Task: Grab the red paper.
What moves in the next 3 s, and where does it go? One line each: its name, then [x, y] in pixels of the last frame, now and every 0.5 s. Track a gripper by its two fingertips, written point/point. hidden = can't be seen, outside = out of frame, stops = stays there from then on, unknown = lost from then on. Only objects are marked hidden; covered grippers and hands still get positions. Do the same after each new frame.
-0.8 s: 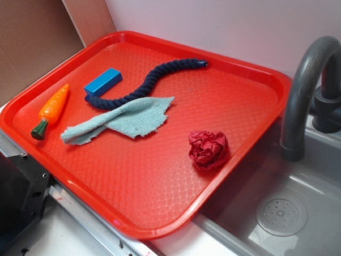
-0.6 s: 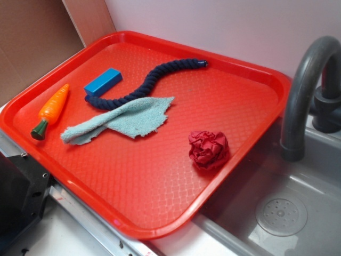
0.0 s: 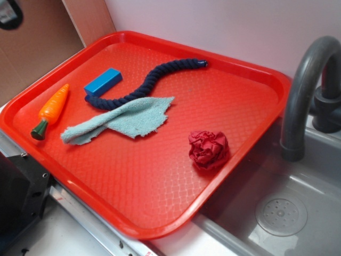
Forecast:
crumpled red paper: [209, 150] [209, 150] [209, 150] [209, 150] [208, 150] [204, 150] [194, 148]
robot's right gripper: outside/[21, 19] [120, 15]/[105, 51] [186, 65]/[159, 97] [223, 133]/[189, 162] [229, 151]/[201, 181] [220, 156]/[196, 184] [209, 154]/[194, 172]

